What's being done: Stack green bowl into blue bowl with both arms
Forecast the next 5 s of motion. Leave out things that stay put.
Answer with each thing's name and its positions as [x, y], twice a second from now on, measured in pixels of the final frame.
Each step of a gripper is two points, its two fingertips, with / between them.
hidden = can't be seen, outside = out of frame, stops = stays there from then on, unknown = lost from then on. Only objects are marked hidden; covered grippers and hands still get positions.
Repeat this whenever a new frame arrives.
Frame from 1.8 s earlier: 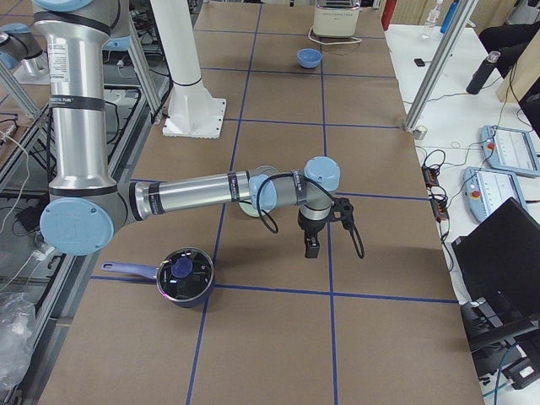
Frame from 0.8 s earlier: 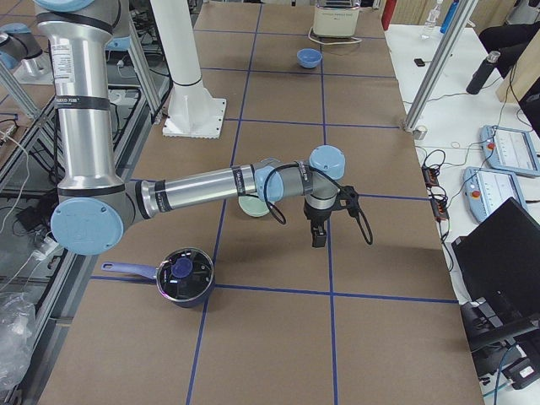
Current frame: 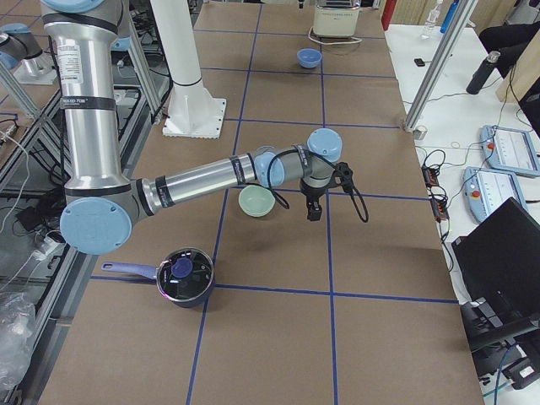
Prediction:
robot's left gripper: [301, 4]/[299, 11] [297, 21]/[296, 27] [298, 28]/[298, 34] [300, 36]/[300, 43] [301, 40]/[300, 47] [304, 43]/[303, 50] [305, 44]/[304, 51] [305, 46]/[304, 52] [304, 48]/[304, 53] stops
robot's right gripper: [302, 184]/[309, 208] [301, 166]/[310, 188] [301, 159]/[310, 181] [294, 166]/[305, 186] [278, 187]/[289, 207] [273, 192]/[284, 213] [266, 195]/[277, 215] [260, 195]/[271, 215] [256, 195]/[267, 215] [254, 200]/[266, 219] [253, 199]/[265, 218]

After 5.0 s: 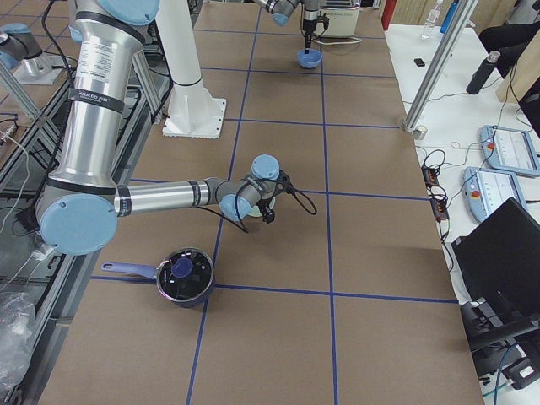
green bowl: [256, 201] [256, 201] [256, 201] [256, 201] [256, 202] [257, 201] [259, 197] [266, 189] [272, 180] [284, 155] [293, 132]
blue bowl: [309, 58] [310, 58] [310, 58] [315, 59] [317, 61] [318, 64] [316, 67] [315, 74] [315, 80] [309, 87] [305, 92]
robot's left gripper: [305, 52]/[305, 52] [305, 52]/[305, 52] [307, 52]/[307, 53] [310, 52]/[310, 53] [312, 54]/[313, 55] [312, 58]/[312, 58] [311, 61]/[311, 61] [308, 68]/[309, 69] [308, 74]/[308, 74] [303, 81]/[303, 82] [297, 90]/[297, 90]
robot's right gripper: [253, 199]/[265, 218] [256, 202]/[266, 219] [257, 205]/[266, 218] [260, 210]/[265, 217] [262, 213]/[265, 217] [264, 214]/[264, 215] [266, 211]/[267, 212] [270, 202]/[270, 203] [279, 190]/[279, 191] [293, 167]/[294, 168] [300, 141]/[300, 142]

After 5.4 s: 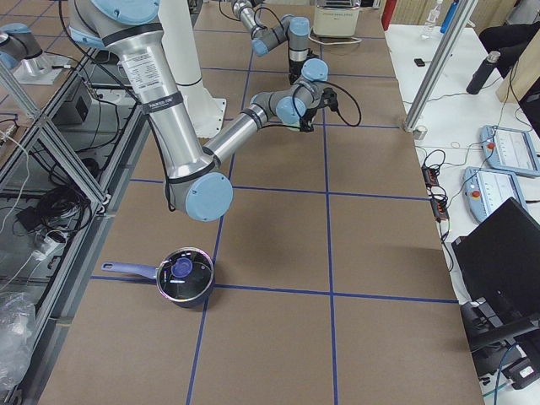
green bowl: [296, 117] [296, 113] [296, 109] [295, 109] [296, 107] [298, 105] [300, 101] [299, 103] [298, 104] stops
robot's left gripper: [294, 97]/[294, 98] [289, 103]/[290, 104] [288, 107]/[289, 107] [288, 107]/[289, 108] [288, 103]/[292, 108] [294, 92]/[297, 96] [299, 77]/[302, 82] [298, 68]/[300, 73] stops
robot's right gripper: [301, 130]/[302, 131] [303, 121]/[303, 122] [301, 120]/[301, 121] [300, 120]/[300, 121] [300, 119]/[300, 120] [302, 118]/[303, 119] [306, 113]/[306, 114] [307, 113]/[307, 114] [302, 114]/[302, 115] stops

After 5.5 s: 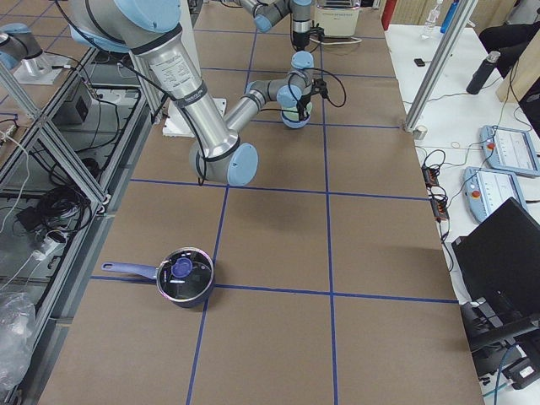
robot's left gripper: [298, 68]/[299, 74] [298, 69]/[299, 74] [298, 69]/[299, 74] [298, 69]/[299, 74] [298, 68]/[300, 74] [298, 66]/[299, 71] [300, 57]/[301, 63] [305, 37]/[303, 45] [306, 17]/[303, 25] [303, 9]/[300, 17] [299, 2]/[297, 10]
robot's right gripper: [300, 118]/[301, 119] [301, 118]/[301, 119] [300, 118]/[301, 119] [299, 117]/[301, 122] [298, 110]/[304, 125] [301, 111]/[306, 126] [306, 115]/[312, 131] [316, 114]/[322, 131] [320, 129]/[326, 147] [321, 158]/[325, 179] [320, 197]/[321, 223]

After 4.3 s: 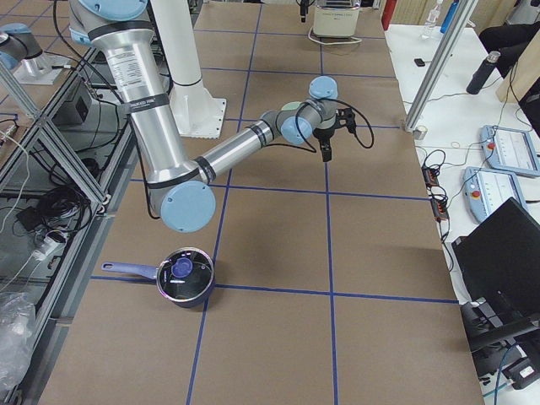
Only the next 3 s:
robot's left gripper: [304, 12]/[301, 20] [301, 4]/[298, 12] [297, 2]/[295, 10] [291, 1]/[290, 8] stops
robot's right gripper: [321, 144]/[325, 163] [323, 179]/[325, 203] [312, 221]/[312, 246] [298, 239]/[299, 265] [291, 246]/[291, 273] [285, 250]/[286, 277] [282, 249]/[284, 276]

